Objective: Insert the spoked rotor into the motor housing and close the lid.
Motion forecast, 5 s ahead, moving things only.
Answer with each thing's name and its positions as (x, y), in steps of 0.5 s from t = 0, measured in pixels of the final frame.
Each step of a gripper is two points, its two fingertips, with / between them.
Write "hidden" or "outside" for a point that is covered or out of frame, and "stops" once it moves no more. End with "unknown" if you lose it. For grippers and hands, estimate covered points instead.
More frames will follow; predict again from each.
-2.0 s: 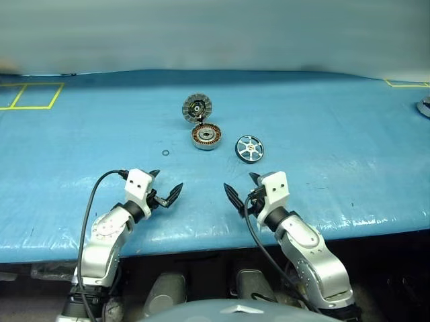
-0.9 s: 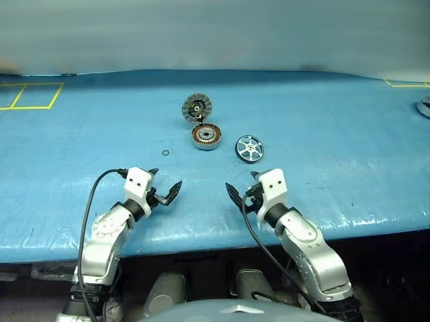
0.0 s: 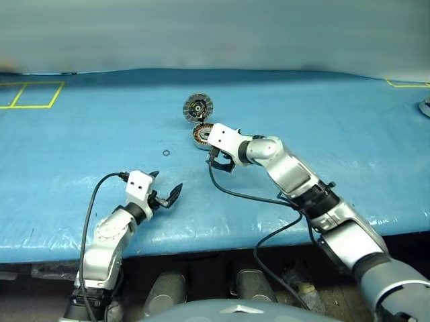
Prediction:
motor housing with copper coils: (206, 136) (206, 136) (204, 136) (203, 138) (203, 146) (204, 155) (203, 157) (205, 165) (202, 178) (203, 182) (203, 182)
round gray motor lid: (197, 108) (196, 108) (193, 108) (193, 111) (189, 120) (188, 130) (186, 135) (192, 140) (190, 151) stops
right gripper: (206, 162)/(218, 141) (200, 156)/(212, 135) (198, 154)/(209, 133) (197, 153)/(206, 137) (199, 161)/(206, 146) (201, 169)/(207, 155) (201, 171)/(206, 157) (200, 178)/(207, 166) (194, 189)/(204, 178) (191, 192)/(207, 178) (211, 183)/(221, 173)

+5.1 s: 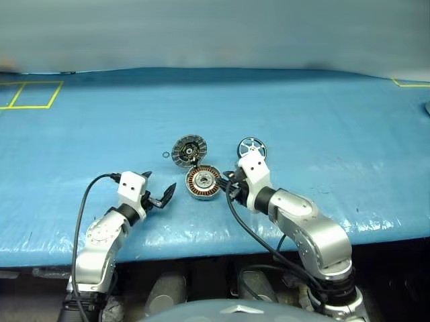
small dark washer: (166, 154) (166, 154) (166, 154) (165, 156) (172, 168) (207, 178) (209, 178) (208, 178) (205, 178) stops
left gripper: (152, 171)/(176, 182) (146, 143)/(169, 153) (154, 148)/(174, 158) (162, 153)/(168, 157) (168, 163)/(173, 168) (203, 173)/(207, 181) (208, 175)/(211, 179) (206, 173)/(211, 179) (201, 166)/(211, 180) (204, 171)/(209, 179) (190, 185)/(192, 187)
right gripper: (216, 180)/(224, 172) (233, 180)/(236, 178) (238, 179)/(241, 178) (239, 182)/(243, 181) (241, 182)/(244, 180) (240, 184)/(243, 182) (238, 184)/(241, 183) (235, 186)/(239, 185) (236, 184)/(239, 182) (227, 176)/(230, 175) (208, 178)/(210, 176)

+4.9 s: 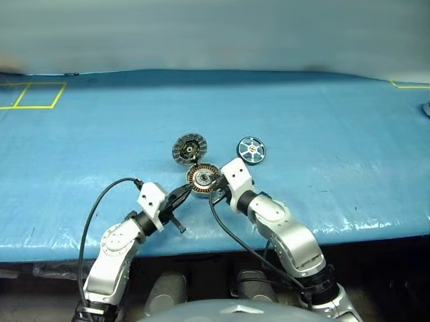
left gripper: (191, 183)/(193, 186) (185, 191)/(187, 193) (187, 192)/(189, 194) stops
right gripper: (209, 178)/(212, 175) (203, 180)/(206, 178) (199, 180)/(202, 177) (203, 178)/(206, 176) (221, 171)/(224, 167) (239, 164)/(243, 157) (248, 160)/(254, 152) (244, 159)/(249, 152) (242, 160)/(248, 153) stops

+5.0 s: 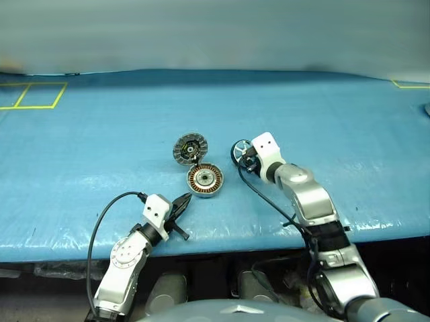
spoked rotor: (245, 154) (246, 138) (257, 134) (260, 138) (255, 153) (251, 164) (252, 165) (253, 166) (254, 165) (256, 157) (240, 129)
left gripper: (189, 193)/(191, 195) (191, 190)/(193, 192) (191, 191)/(193, 193) (190, 191)/(192, 193) (189, 191)/(191, 193) (191, 190)/(193, 192) (192, 190)/(194, 192) (192, 190)/(194, 192) (192, 189)/(194, 192) (193, 186)/(195, 189) (195, 175)/(198, 178)
right gripper: (240, 162)/(245, 156) (239, 163)/(243, 160) (249, 139)/(255, 134) (253, 142)/(259, 138) (248, 155)/(255, 150) (241, 167)/(248, 162) (243, 174)/(250, 168) (248, 180)/(255, 171) (253, 180)/(257, 172) (251, 169)/(255, 163) (232, 129)/(238, 126)

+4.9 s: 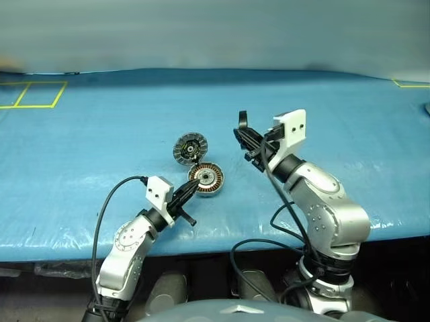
spoked rotor: (243, 129) (227, 128) (212, 129) (194, 143) (188, 149) (196, 153) (196, 158) (182, 163) (167, 169) (167, 178) (165, 180)
left gripper: (198, 178)/(200, 181) (186, 163)/(189, 166) (178, 150)/(182, 158) (175, 144)/(181, 156) (176, 143)/(180, 151) (181, 145)/(184, 150) (180, 149)/(182, 154) (167, 155)/(169, 160) (154, 161)/(156, 166) (157, 164)/(159, 170) (149, 174)/(151, 178)
right gripper: (234, 130)/(240, 127) (223, 124)/(229, 121) (211, 124)/(216, 120) (196, 135)/(199, 132) (192, 141)/(194, 137) (206, 143)/(208, 137) (219, 154)/(223, 144) (222, 174)/(234, 162) (226, 194)/(245, 179) (224, 197)/(243, 182) (222, 197)/(243, 183)

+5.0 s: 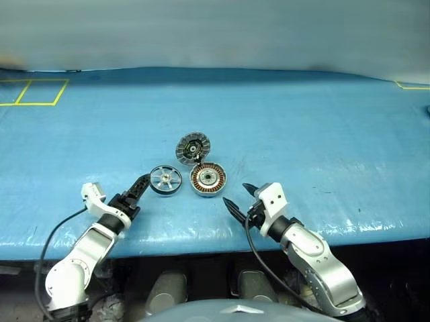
spoked rotor: (165, 180) (166, 180) (164, 181) (161, 181) (160, 179) (158, 178) (158, 179) (157, 179) (167, 193) (204, 174) (202, 172)
left gripper: (149, 174)/(151, 178) (150, 155)/(171, 169) (160, 158)/(167, 179) (167, 160)/(162, 188) (166, 164)/(162, 183) (164, 164)/(161, 181) (161, 167)/(160, 182) (159, 170)/(158, 182) (168, 184)/(165, 197) (203, 167)/(201, 180) (201, 166)/(199, 177)

